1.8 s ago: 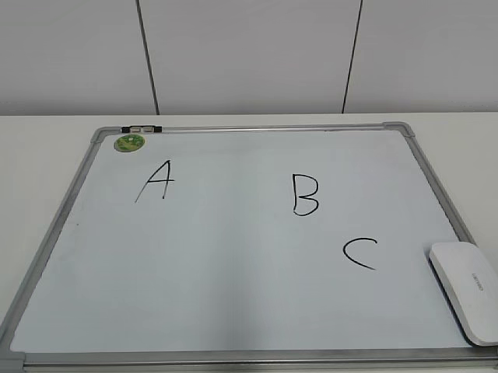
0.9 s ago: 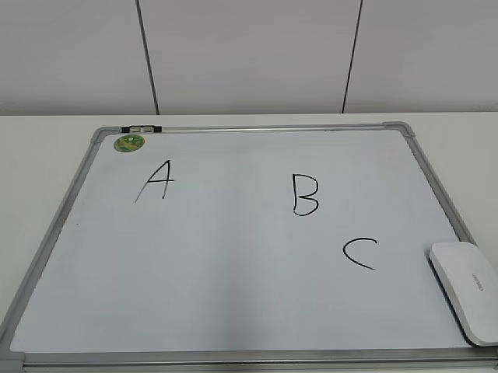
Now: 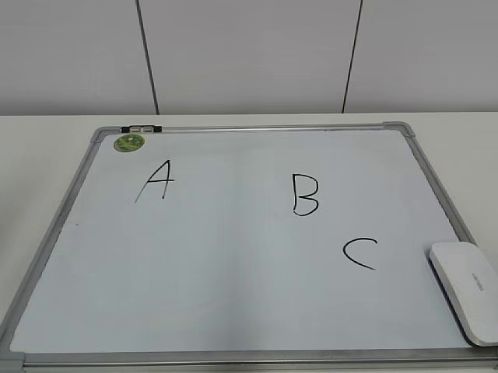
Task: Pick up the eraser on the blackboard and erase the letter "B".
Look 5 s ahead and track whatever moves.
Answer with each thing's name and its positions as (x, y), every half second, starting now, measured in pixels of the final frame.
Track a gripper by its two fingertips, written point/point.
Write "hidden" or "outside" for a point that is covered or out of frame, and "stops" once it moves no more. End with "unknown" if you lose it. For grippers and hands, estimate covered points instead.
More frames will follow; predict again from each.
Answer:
robot's left gripper: outside outside/(20, 148) (33, 194)/(64, 195) (63, 202)/(83, 202) (59, 205)/(76, 204) (62, 206)/(79, 204) (74, 214)/(76, 214) stops

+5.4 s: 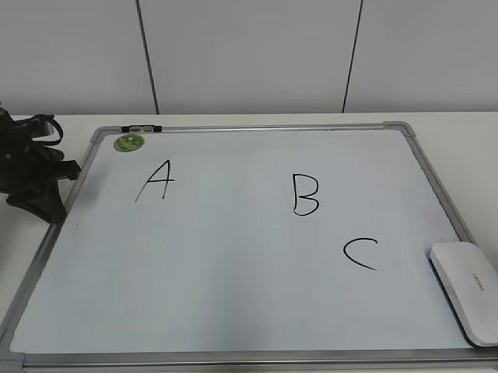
white board eraser: (470, 291) (470, 291) (470, 291) (470, 291) (470, 291) (470, 291) (471, 287) (454, 263) (403, 220) (352, 177) (330, 173)
robot's right gripper: outside outside (476, 269)/outside (459, 285)/outside (451, 298)/outside (449, 299)/(491, 296) (449, 299)/(490, 296) (451, 277)/(493, 275) (402, 203)/(440, 198) (328, 177)/(360, 167) (300, 178)/(327, 168)

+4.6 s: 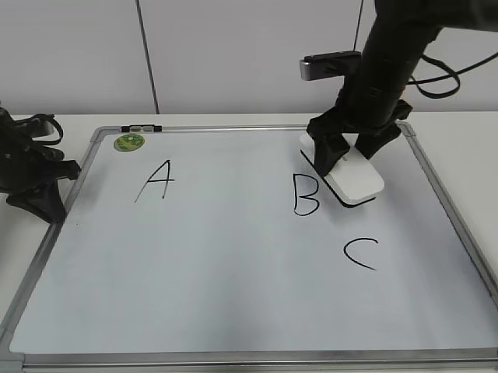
white board eraser: (342, 169) (327, 174) (301, 183) (283, 191) (303, 184) (321, 177) (304, 183) (287, 190) (279, 193) (300, 185) (321, 177)
robot's right gripper: (321, 173)/(352, 163) (299, 181)/(326, 172) (296, 184)/(322, 174) (231, 211)/(258, 195) (248, 202)/(275, 189) (310, 178)/(337, 170) (321, 175)/(349, 167) (236, 205)/(262, 191) (275, 191)/(301, 178) (329, 175)/(357, 165) (303, 180)/(330, 170)

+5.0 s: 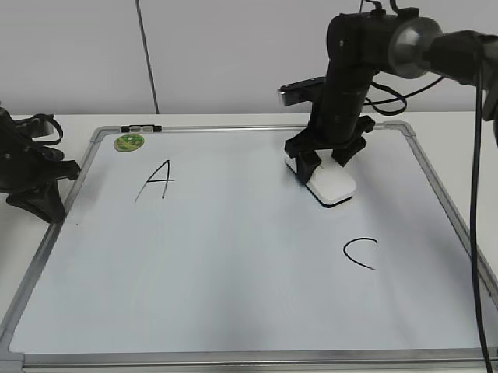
white board eraser: (321, 177) (328, 154) (334, 130) (427, 153) (466, 184) (448, 201) (442, 201) (436, 201) stops
robot's left gripper: (76, 214)/(76, 214) (76, 214)/(76, 214) (76, 214)/(76, 214) (76, 214)/(76, 214) (77, 214)/(78, 214) (77, 214)/(78, 214) (77, 214)/(78, 214) (77, 214)/(78, 214) (74, 205)/(86, 204) (62, 143)/(95, 138) (33, 38)/(72, 34)
robot's right gripper: (303, 180)/(330, 170) (252, 175)/(280, 161) (295, 123)/(326, 105) (442, 159)/(486, 152) (446, 181)/(487, 179) (425, 204)/(463, 202) (412, 203)/(448, 202) (411, 195)/(451, 195) (422, 126)/(464, 124) (431, 64)/(476, 64) outside

